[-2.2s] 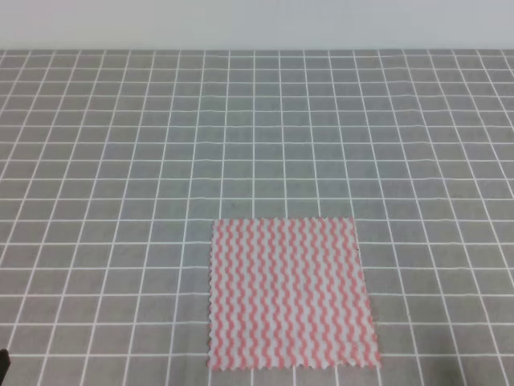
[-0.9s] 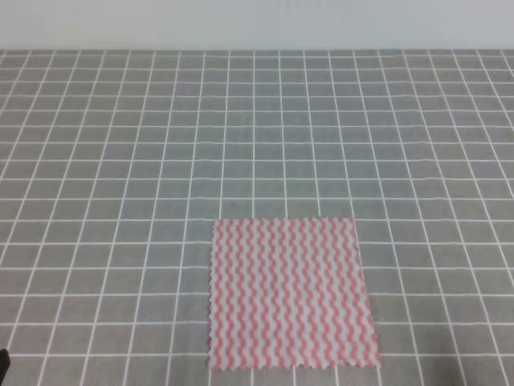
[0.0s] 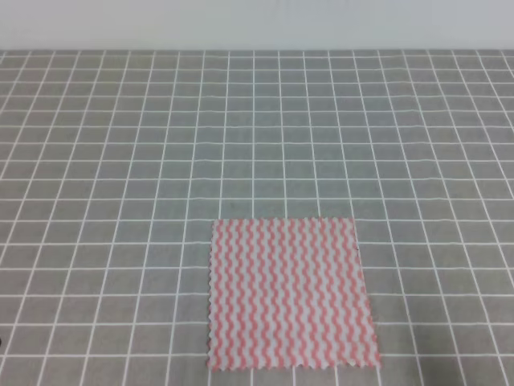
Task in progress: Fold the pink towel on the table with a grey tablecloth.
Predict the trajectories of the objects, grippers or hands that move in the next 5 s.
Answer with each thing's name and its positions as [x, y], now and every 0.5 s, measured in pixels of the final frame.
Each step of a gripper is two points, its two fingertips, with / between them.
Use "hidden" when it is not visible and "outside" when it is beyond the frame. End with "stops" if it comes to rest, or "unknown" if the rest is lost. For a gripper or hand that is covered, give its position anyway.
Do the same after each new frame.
left gripper: outside outside outside [84, 314]/[80, 363] [86, 304]/[84, 357] [88, 307]/[84, 360] [89, 308]/[85, 361] [89, 308]/[85, 362] [90, 308]/[85, 362] stops
right gripper: outside outside outside [479, 323]/[476, 339] [378, 347]/[380, 364] [369, 331]/[365, 359] [365, 333]/[364, 363] [361, 335]/[363, 366] [361, 332]/[363, 363] [354, 329]/[359, 361] [350, 330]/[357, 361]

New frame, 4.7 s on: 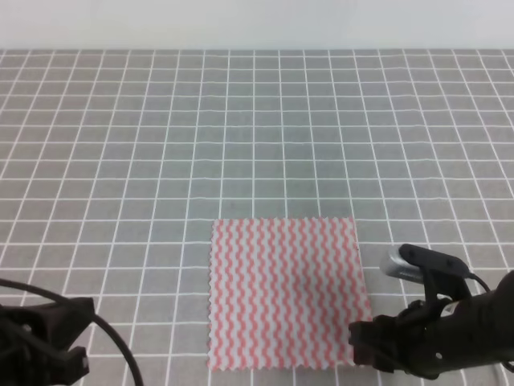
pink zigzag towel: [290, 294] [290, 294] [289, 294] [288, 293] [285, 291] [279, 284] [277, 279] [277, 278] [278, 276] stops
left gripper: [93, 307]/[87, 363] [94, 308]/[88, 363] [94, 308]/[88, 363] [94, 308]/[88, 365] [105, 312]/[99, 368] [159, 322]/[154, 340] [198, 322]/[178, 373] [221, 344]/[201, 384] [224, 353]/[202, 384] [226, 336]/[212, 382] [232, 300]/[224, 342]
right gripper: [349, 327]/[356, 360] [350, 332]/[358, 362] [348, 331]/[358, 361] [347, 329]/[362, 355] [331, 305]/[344, 331] [317, 271]/[331, 295] [314, 257]/[328, 280] [314, 254]/[328, 277] [314, 249]/[327, 271] [316, 243]/[329, 267] [316, 247]/[328, 272]

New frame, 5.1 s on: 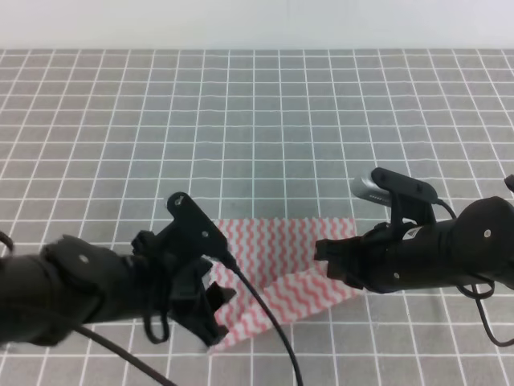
pink zigzag towel: [278, 275] [279, 274] [279, 273] [279, 273] [281, 270] [284, 264] [286, 260] [287, 258] [288, 257] stops
left gripper: [234, 293]/[226, 332] [226, 301]/[234, 336] [224, 308]/[240, 340] [225, 317]/[237, 345] [226, 312]/[230, 329] [231, 281]/[226, 290] [232, 264]/[224, 271] [230, 256]/[223, 265] [229, 249]/[222, 258] [232, 247]/[226, 256] [236, 244]/[230, 253]
right gripper: [316, 249]/[328, 273] [316, 247]/[328, 272] [316, 246]/[328, 271] [316, 246]/[328, 271] [316, 244]/[329, 268] [318, 239]/[330, 262] [320, 235]/[334, 258] [324, 233]/[339, 255] [328, 231]/[344, 253] [328, 233]/[345, 255] [332, 213]/[346, 236]

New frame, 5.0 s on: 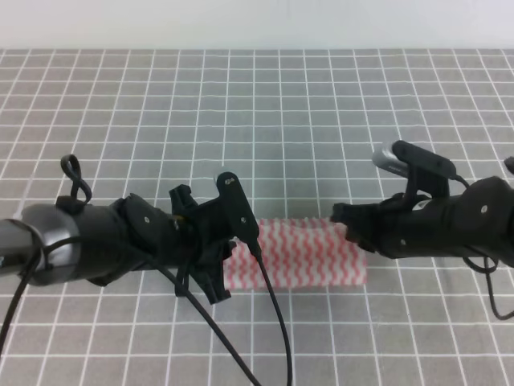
left gripper: [236, 244]/[230, 253] [235, 242]/[229, 252] [232, 237]/[228, 249] [230, 224]/[232, 247] [233, 214]/[241, 255] [234, 234]/[244, 276] [231, 207]/[243, 244] [227, 242]/[232, 262] [232, 263]/[237, 276] [250, 226]/[243, 242] [233, 225]/[222, 247]
right gripper: [332, 213]/[346, 236] [331, 214]/[346, 240] [329, 216]/[344, 242] [329, 215]/[343, 241] [330, 211]/[343, 237] [329, 203]/[338, 227] [323, 196]/[330, 220] [332, 195]/[347, 220] [333, 193]/[347, 219] [332, 201]/[348, 230] [328, 211]/[343, 241]

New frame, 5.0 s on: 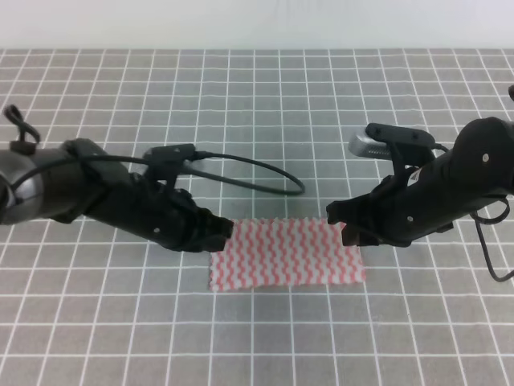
left gripper: [233, 225]/[222, 247] [237, 231]/[227, 254] [239, 228]/[231, 251] [243, 225]/[235, 250] [242, 228]/[234, 254] [244, 224]/[236, 250] [242, 224]/[232, 249] stops
right gripper: [328, 211]/[343, 241] [328, 207]/[343, 237] [336, 210]/[348, 242] [337, 209]/[349, 242] [336, 210]/[348, 243] [335, 217]/[348, 250] [332, 219]/[345, 252] stops

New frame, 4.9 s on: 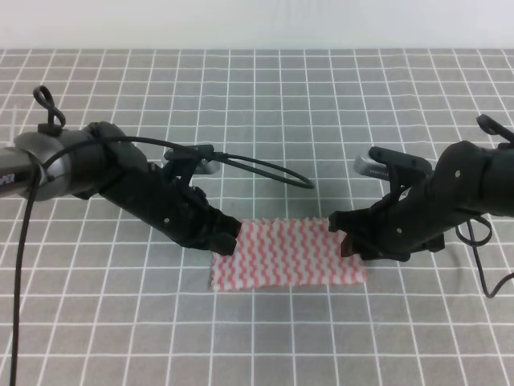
pink zigzag towel: [288, 253] [288, 253] [286, 253] [283, 252] [272, 252] [263, 253] [261, 253] [258, 253] [255, 253] [252, 255] [252, 256]
left gripper: [241, 224]/[232, 251] [241, 224]/[232, 251] [241, 224]/[232, 251] [241, 224]/[232, 251] [240, 223]/[231, 249] [236, 218]/[226, 242] [233, 220]/[223, 246] [230, 222]/[221, 250] stops
right gripper: [329, 221]/[341, 253] [327, 223]/[340, 256] [327, 223]/[342, 256] [317, 210]/[333, 244] [295, 201]/[308, 236] [283, 196]/[292, 231] [277, 196]/[284, 231] [271, 195]/[275, 231] [260, 193]/[263, 230] [240, 206]/[246, 242] [235, 208]/[240, 245]

